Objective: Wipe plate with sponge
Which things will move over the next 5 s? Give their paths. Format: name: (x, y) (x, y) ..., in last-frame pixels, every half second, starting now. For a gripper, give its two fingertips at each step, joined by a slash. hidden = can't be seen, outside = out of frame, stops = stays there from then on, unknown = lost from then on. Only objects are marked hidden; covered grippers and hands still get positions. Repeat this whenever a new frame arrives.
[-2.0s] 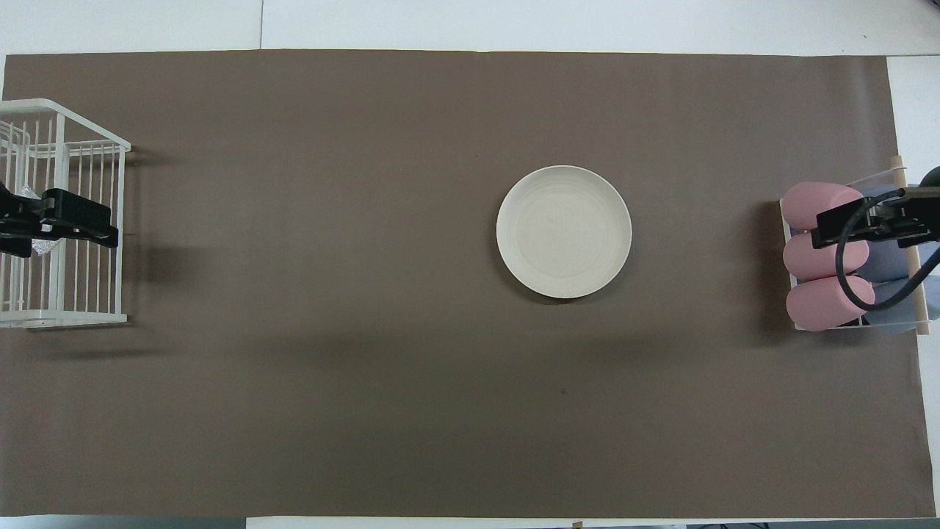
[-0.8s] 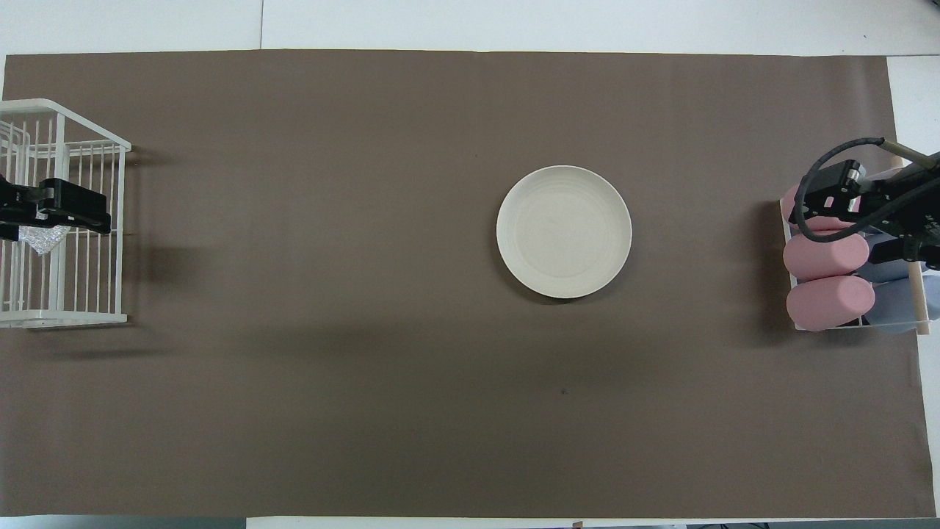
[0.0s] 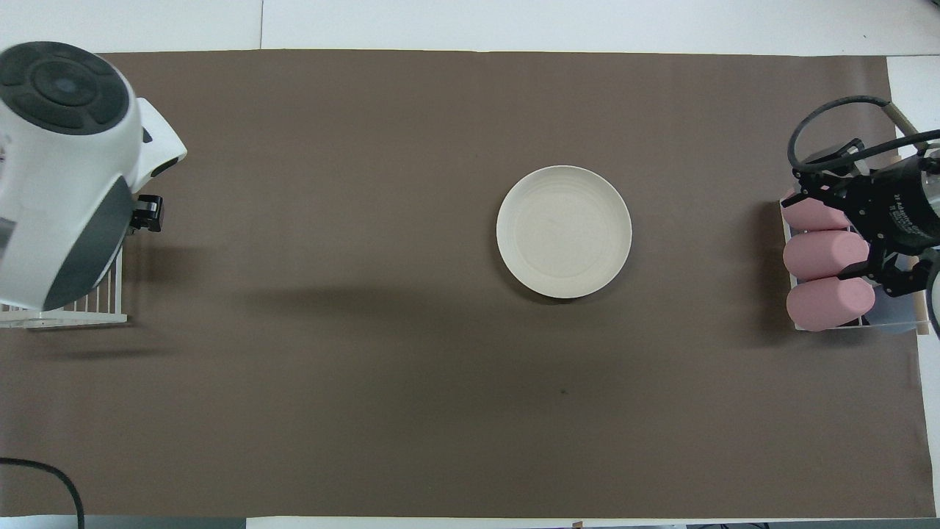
silver mesh sponge: hidden hidden hidden hidden hidden hidden (134, 222) (237, 230) (327, 276) (405, 307) (428, 311)
robot's left gripper: (124, 223)/(34, 207) (98, 209)/(16, 190) (95, 225)/(16, 212) (79, 224)/(1, 212) (55, 220)/(25, 216) (47, 212)/(43, 212) (122, 200)/(119, 201) (221, 210)/(218, 211) (307, 260)/(305, 261) (376, 298)/(376, 299) (400, 301)/(400, 302)
robot's right gripper: (840, 269)/(788, 202) (823, 280)/(791, 204) (753, 298)/(735, 220) (728, 316)/(711, 238) (731, 307)/(718, 228) (679, 290)/(681, 210) (604, 282)/(623, 202) (582, 290)/(602, 211) (571, 300)/(588, 222) (519, 300)/(538, 222) (471, 343)/(486, 269)

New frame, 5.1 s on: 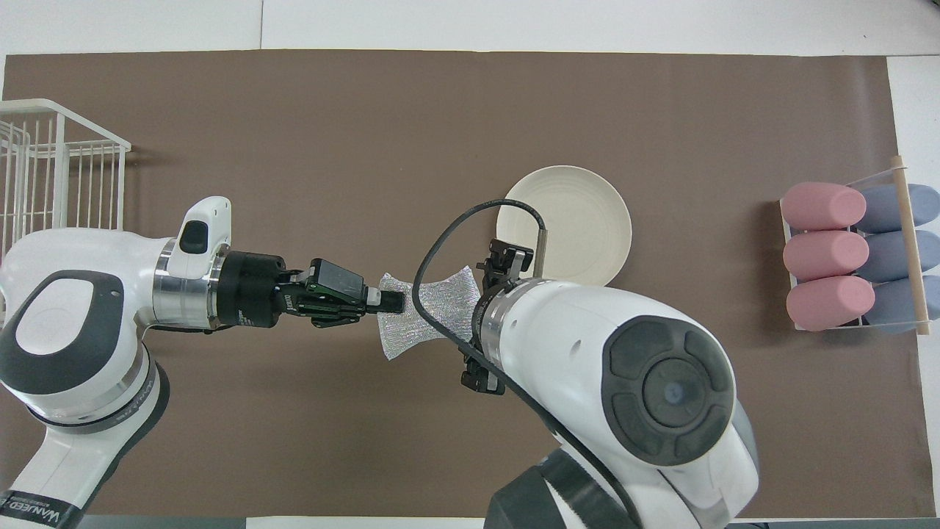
silver mesh sponge: (430, 312) (430, 312) (430, 312) (430, 312) (430, 312) (430, 312) (429, 312) (440, 304) (470, 286) (503, 268) (539, 251)
robot's left gripper: (400, 301)/(400, 302) (400, 301)/(400, 302) (400, 301)/(399, 303) (399, 301)/(399, 302) (399, 301)/(399, 303) (400, 302)/(399, 303) (400, 302)/(399, 303) (400, 302)/(400, 303) (405, 297)/(400, 316) (398, 297)/(388, 324) (368, 309)/(347, 328)
robot's right gripper: (468, 344)/(483, 270) (453, 344)/(468, 269) (442, 336)/(463, 261) (447, 331)/(456, 256) (454, 365)/(438, 291) (455, 337)/(444, 263) (447, 324)/(440, 278) (443, 305)/(441, 294) (460, 293)/(459, 283) (544, 247)/(543, 239) (564, 237)/(563, 231)

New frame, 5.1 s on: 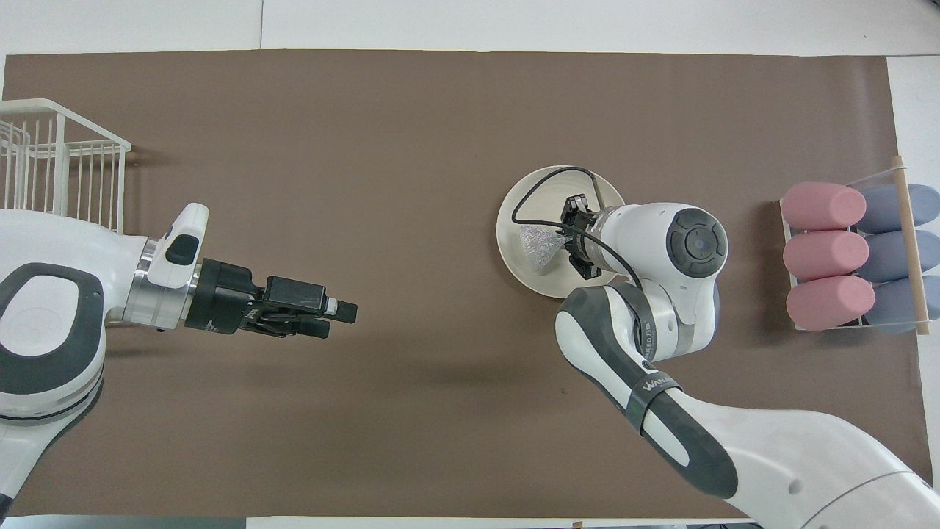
silver mesh sponge: (549, 245) (555, 241) (561, 237) (547, 243) (560, 237) (551, 240) (524, 242) (510, 241) (492, 268) (476, 313) (472, 316)
robot's left gripper: (351, 313)/(326, 328) (304, 314)/(262, 318) (265, 300)/(213, 300) (263, 298)/(211, 298) (262, 295)/(210, 296) (262, 294)/(210, 294) (262, 294)/(210, 294) (283, 286)/(235, 294) (329, 260)/(302, 285) (375, 269)/(358, 292) (431, 296)/(414, 315)
robot's right gripper: (561, 238)/(560, 232) (569, 230)/(567, 224) (583, 225)/(581, 219) (550, 237)/(548, 231) (595, 220)/(593, 214) (555, 233)/(554, 227) (540, 239)/(538, 233) (528, 223)/(527, 216) (514, 266)/(513, 257) (503, 311)/(502, 301) (498, 313)/(497, 304)

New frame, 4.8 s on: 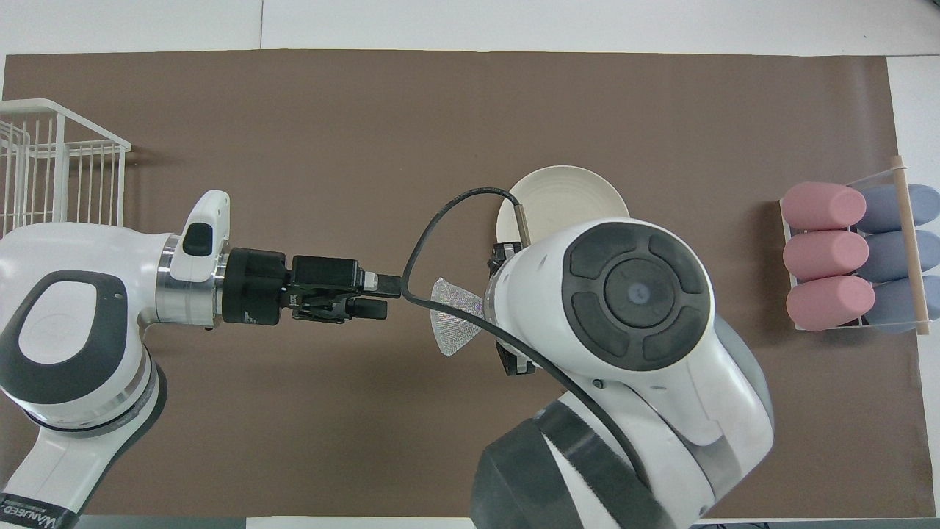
silver mesh sponge: (472, 316) (472, 316) (473, 317) (474, 316) (463, 310) (386, 304) (318, 292) (233, 282) hidden hidden hidden
robot's left gripper: (397, 285)/(383, 307) (456, 308)/(436, 322) (476, 316)/(470, 319) (471, 315)/(470, 316) (446, 314)/(444, 315) (372, 310)/(370, 310) (304, 295)/(300, 296) (226, 281)/(221, 282) (110, 233)/(104, 232) (27, 210)/(21, 209) (34, 212)/(29, 211)
robot's right gripper: (498, 313)/(497, 304) (499, 313)/(498, 303) (501, 311)/(500, 302) (502, 314)/(499, 295) (578, 315)/(546, 244) (762, 279)/(697, 231) (836, 260)/(763, 235) (869, 241)/(794, 240) (911, 231)/(827, 237) (909, 257)/(826, 257) (918, 253)/(835, 253)

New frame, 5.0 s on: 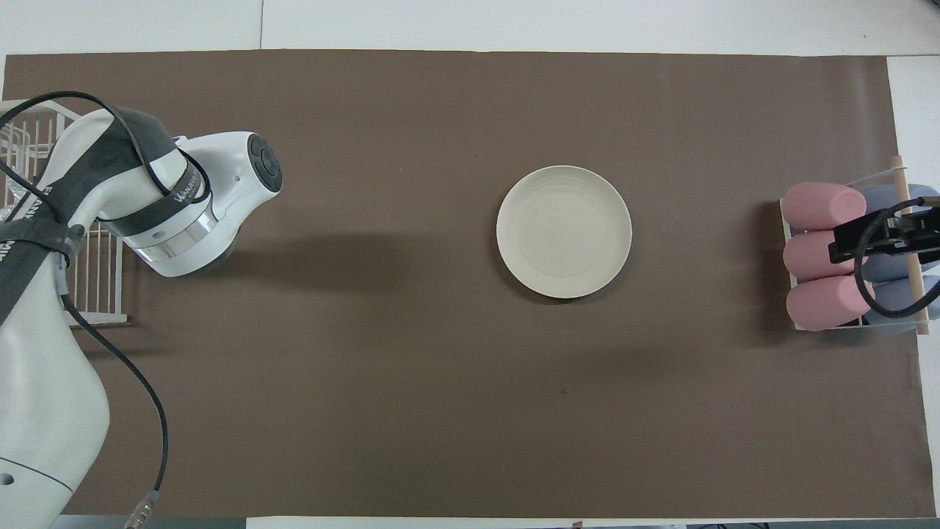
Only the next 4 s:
robot's left gripper: (32, 212)/(28, 211) (30, 213)/(25, 212) (51, 213)/(9, 207) (73, 211)/(4, 200) (66, 198)/outside (77, 197)/outside (117, 228)/(31, 250) (147, 247)/(66, 254) (140, 240)/(59, 249)

